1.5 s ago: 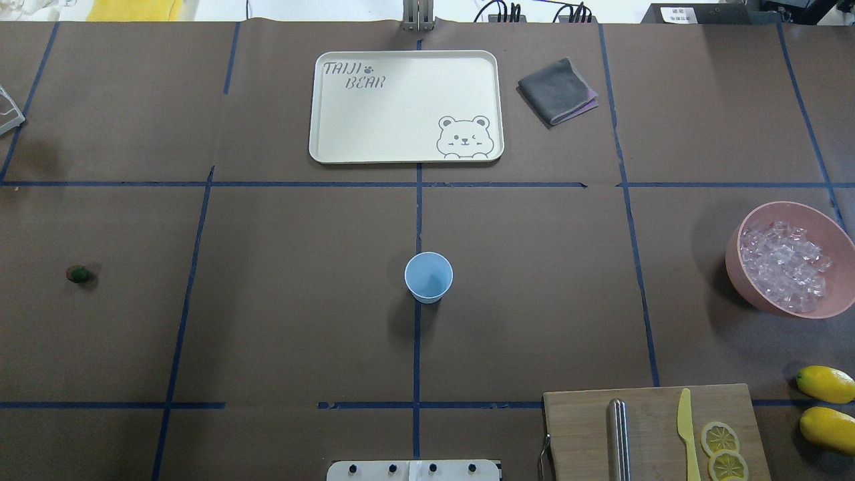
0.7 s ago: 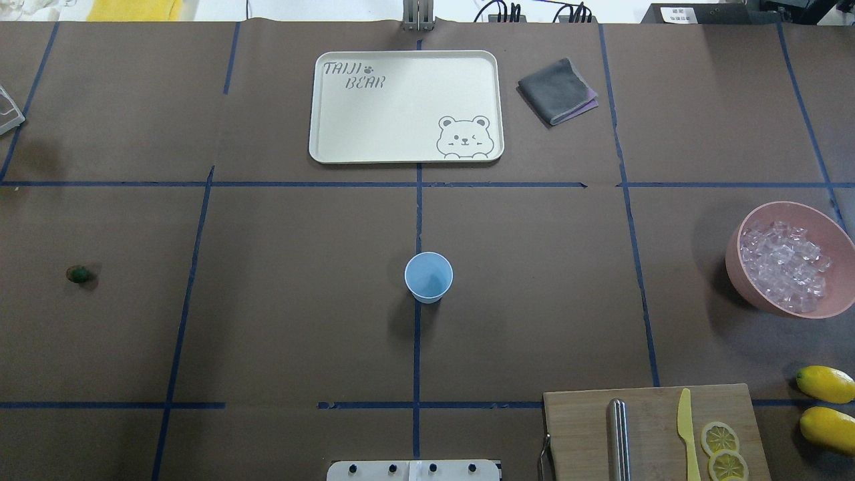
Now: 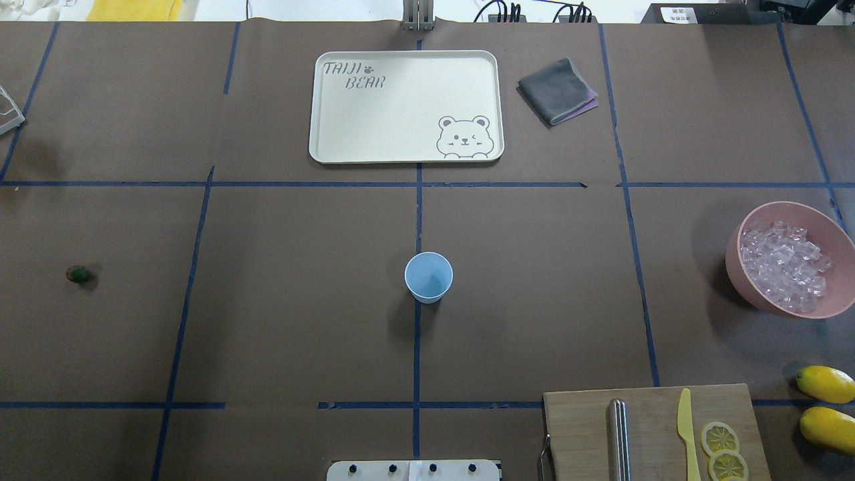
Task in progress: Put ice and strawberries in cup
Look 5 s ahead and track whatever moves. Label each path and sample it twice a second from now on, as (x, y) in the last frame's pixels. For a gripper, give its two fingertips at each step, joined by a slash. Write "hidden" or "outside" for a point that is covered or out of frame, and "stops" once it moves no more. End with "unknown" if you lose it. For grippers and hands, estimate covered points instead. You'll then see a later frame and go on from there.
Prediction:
clear ice cube: (792, 283) (792, 283) (792, 283) (792, 283) (792, 283) (792, 283) (792, 283) (795, 281) (804, 273) (814, 265) (793, 240)
robot's right gripper: outside outside (819, 245)/outside (796, 272)/(834, 247) (788, 279)/(826, 254) (788, 281)/(826, 257) (788, 284)/(825, 260) (791, 281)/(812, 267) (796, 279)/(807, 271) (810, 265)/(822, 258) (799, 231)/(813, 225)

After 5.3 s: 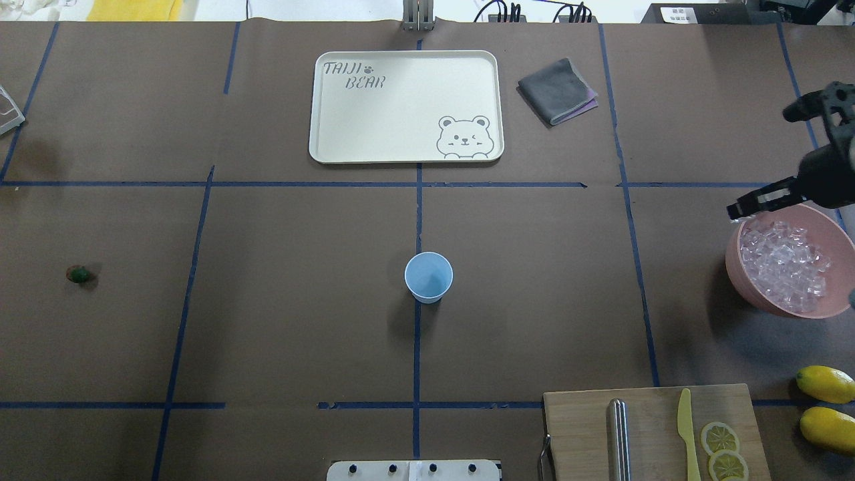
clear ice cube: (735, 220) (600, 220) hidden hidden hidden hidden (423, 279) stops
robot's right gripper: (733, 214)/(746, 210) (590, 214)/(606, 211) (450, 244)/(468, 243) (404, 266)/(421, 265) (417, 268)/(433, 267) (409, 269)/(443, 267) (417, 250)/(473, 246) (523, 209)/(577, 194) (654, 191)/(703, 166) (750, 200)/(790, 168) (769, 217)/(806, 186)

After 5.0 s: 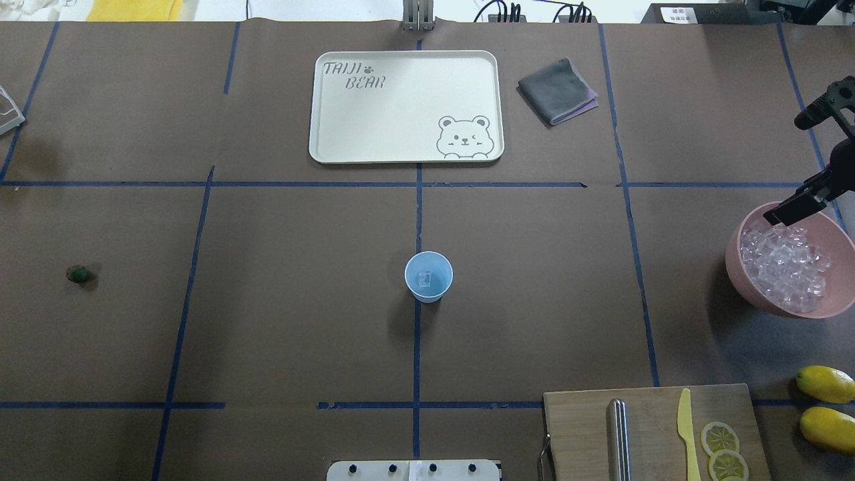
clear ice cube: (774, 266) (774, 266) (774, 266) (774, 266) (774, 266) (774, 266) (774, 264) (776, 259) (752, 227) (649, 233) (535, 244)
robot's right gripper: (768, 219)/(806, 188) (759, 244)/(794, 214) (764, 253)/(798, 223) (766, 258)/(795, 232) (763, 264)/(789, 240) (768, 268)/(793, 246) (773, 264)/(786, 252) (775, 257)/(784, 249) (756, 226)/(766, 221) (662, 210)/(673, 208) (526, 240)/(540, 239)

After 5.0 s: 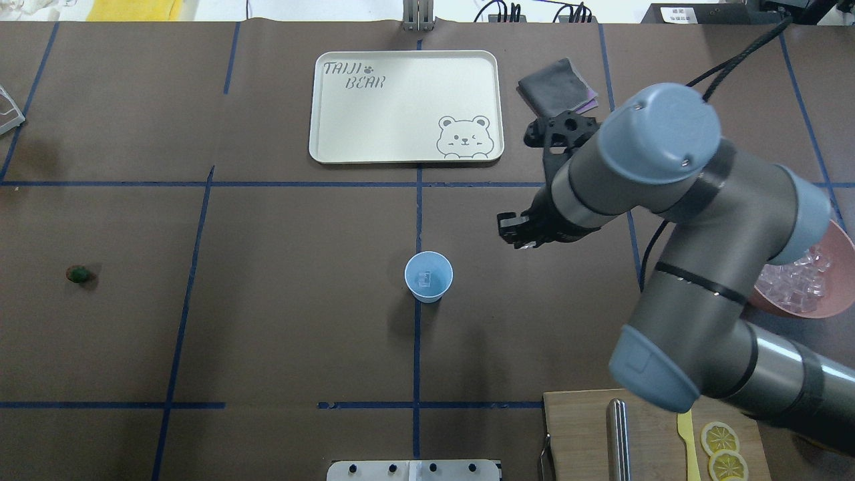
clear ice cube: (526, 244) hidden hidden hidden hidden (432, 278) stops
robot's right gripper: (518, 243)/(532, 242) (439, 269)/(454, 268) (425, 277)/(439, 276) (422, 275)/(437, 274) (409, 273)/(452, 268) (417, 260)/(472, 253) (510, 247)/(564, 230) (627, 238)/(678, 212) (718, 243)/(764, 215) (769, 253)/(813, 230) (794, 260)/(834, 242)

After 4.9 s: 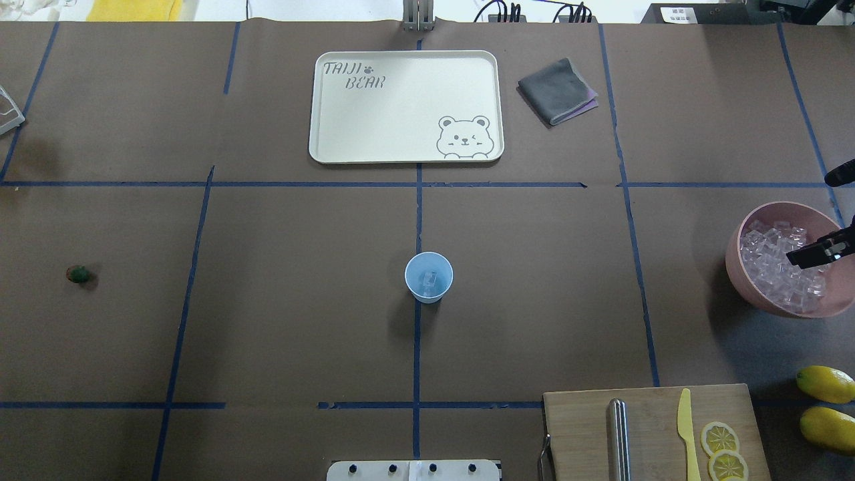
clear ice cube: (796, 265) (796, 265) (796, 265) (796, 265) (796, 265) (796, 265) (796, 265) (791, 250) (782, 225) (769, 201) (662, 212)
robot's right gripper: (791, 259)/(832, 240) (798, 260)/(831, 244) (795, 256)/(825, 243) (791, 256)/(820, 242) (792, 259)/(820, 246) (791, 261)/(815, 250) (795, 260)/(807, 254) (795, 256)/(806, 250) (809, 230)/(820, 225) (767, 195)/(779, 192) (655, 180)/(667, 178)

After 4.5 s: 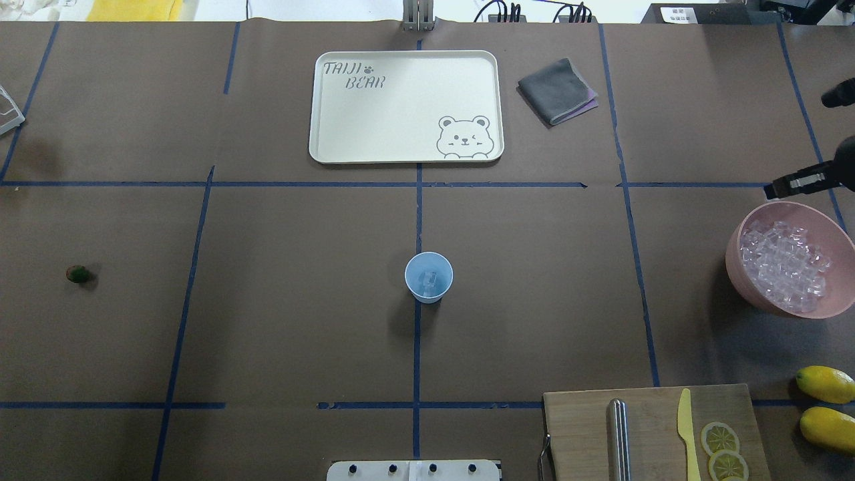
clear ice cube: (774, 200) (666, 212) (559, 223) (452, 234) hidden hidden hidden (430, 286) stops
robot's right gripper: (771, 196)/(783, 193) (661, 180)/(673, 178) (536, 200)/(550, 199) (443, 227)/(457, 227) (419, 255)/(432, 255) (421, 265)/(437, 264) (401, 261)/(454, 257) (459, 199)/(517, 190) (615, 135)/(669, 117) (808, 115)/(852, 89) outside

